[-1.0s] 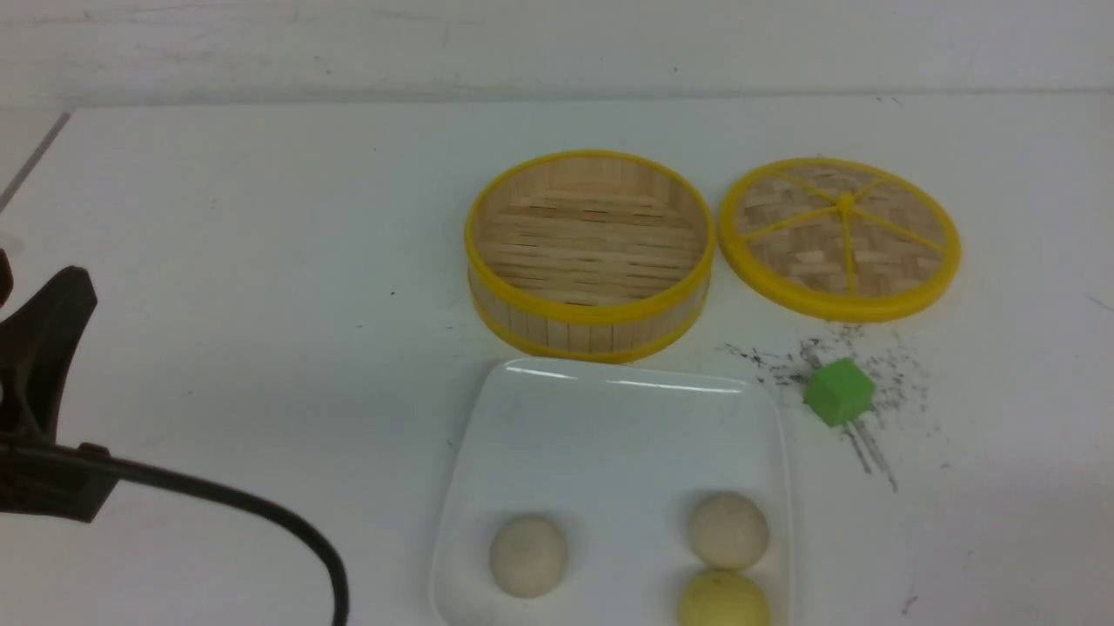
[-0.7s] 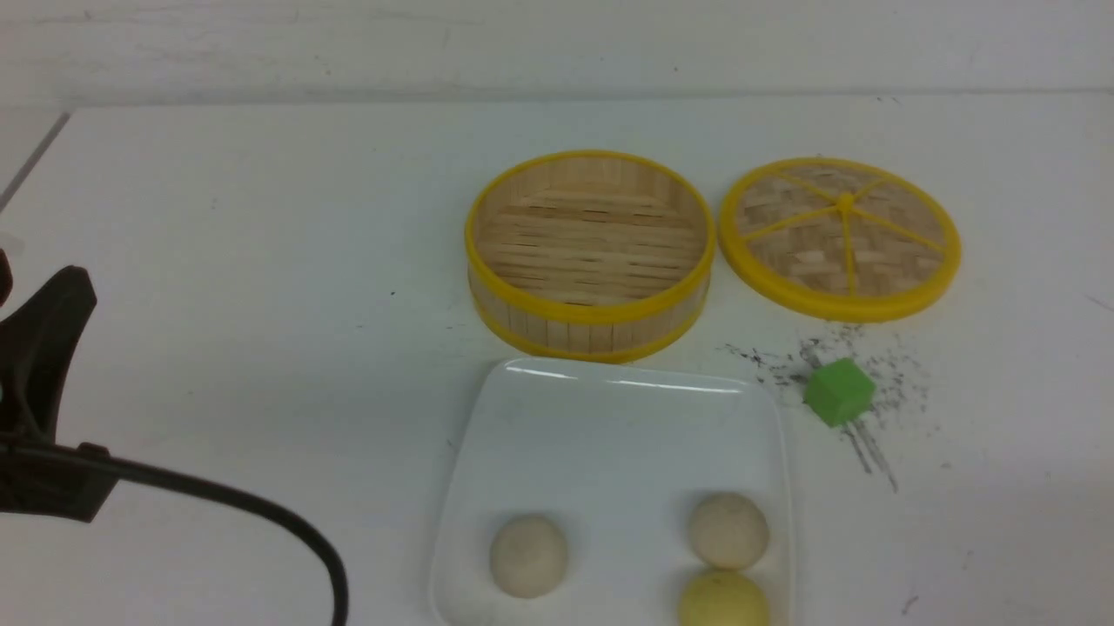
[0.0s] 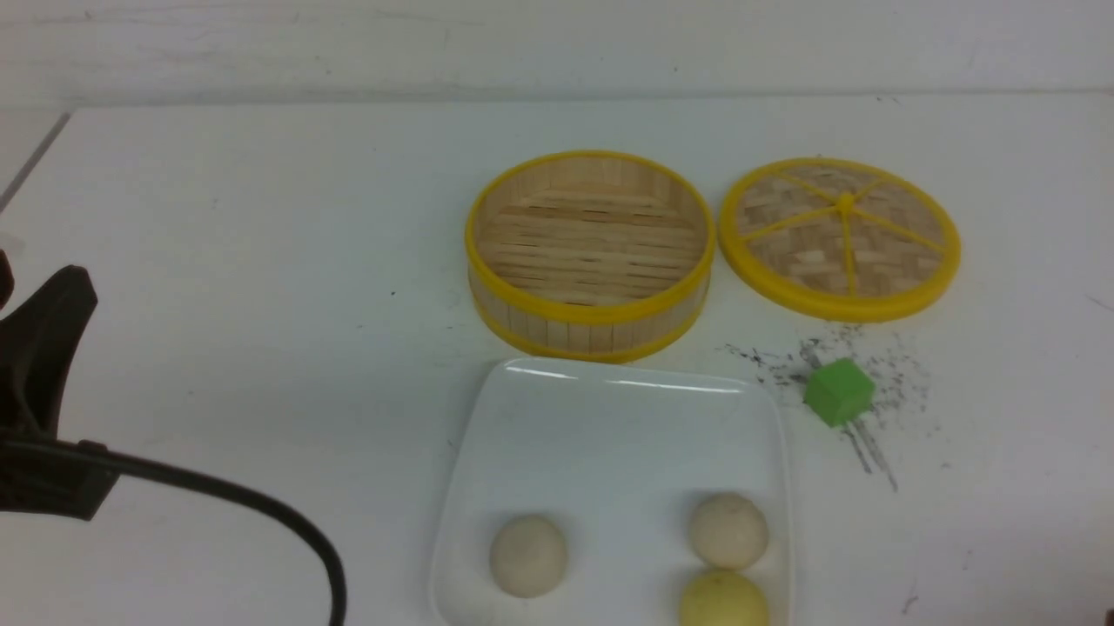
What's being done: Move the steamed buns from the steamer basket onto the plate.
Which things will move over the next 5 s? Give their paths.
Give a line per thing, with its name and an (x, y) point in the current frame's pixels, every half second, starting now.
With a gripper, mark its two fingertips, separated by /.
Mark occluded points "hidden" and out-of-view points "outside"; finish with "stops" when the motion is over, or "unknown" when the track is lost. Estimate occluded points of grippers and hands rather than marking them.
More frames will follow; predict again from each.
robot's left gripper: (4, 262)/(83, 282) (4, 262)/(83, 282) (8, 264)/(85, 284) (12, 267)/(89, 287) (19, 272)/(90, 285) (64, 288)/(98, 290) (37, 274)/(65, 275) (63, 305)/(89, 305) (64, 326)/(92, 329) (70, 450)/(99, 453) (9, 585)/(43, 581)

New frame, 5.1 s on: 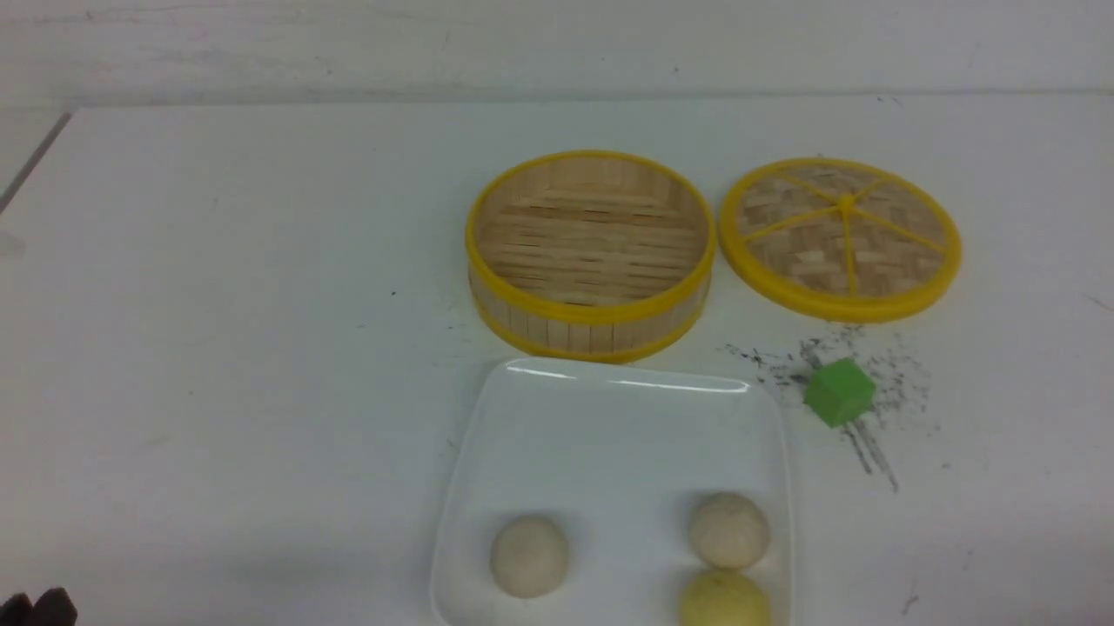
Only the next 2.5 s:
robot's left gripper: (16, 606)/(51, 602) outside outside outside stops

